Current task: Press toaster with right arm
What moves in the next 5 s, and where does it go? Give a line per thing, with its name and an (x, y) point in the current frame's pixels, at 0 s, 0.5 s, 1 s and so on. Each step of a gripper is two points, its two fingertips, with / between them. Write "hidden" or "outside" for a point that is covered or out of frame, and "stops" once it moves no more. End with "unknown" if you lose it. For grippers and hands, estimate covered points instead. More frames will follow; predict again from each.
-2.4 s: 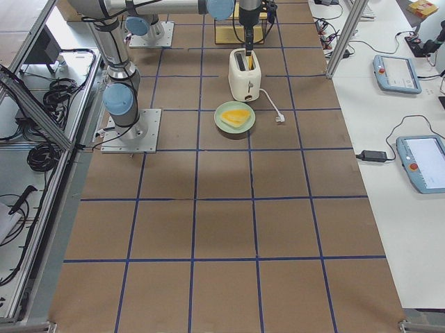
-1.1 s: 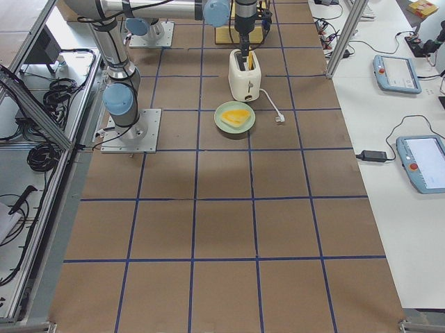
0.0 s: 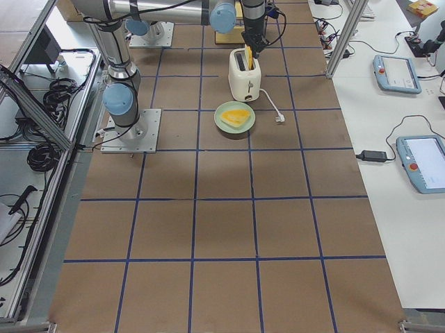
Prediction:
black robot gripper: (257, 58)/(254, 56) (256, 68)/(253, 67) (255, 78)/(252, 77) (254, 86)/(251, 85) (253, 88)/(250, 88) (252, 90)/(249, 90) (252, 92)/(249, 92) (253, 93)/(250, 93) (253, 95)/(250, 95) (255, 92)/(252, 92) (256, 89)/(253, 89)

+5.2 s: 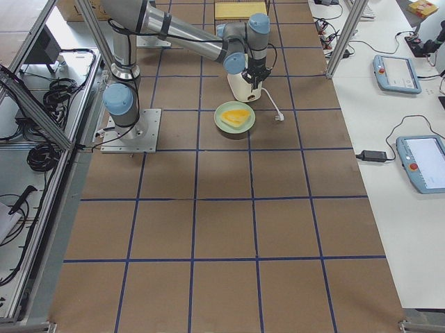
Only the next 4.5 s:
black robot gripper: (257, 88)/(254, 88) (258, 72)/(255, 72) (259, 56)/(256, 56) (261, 45)/(258, 44) stops

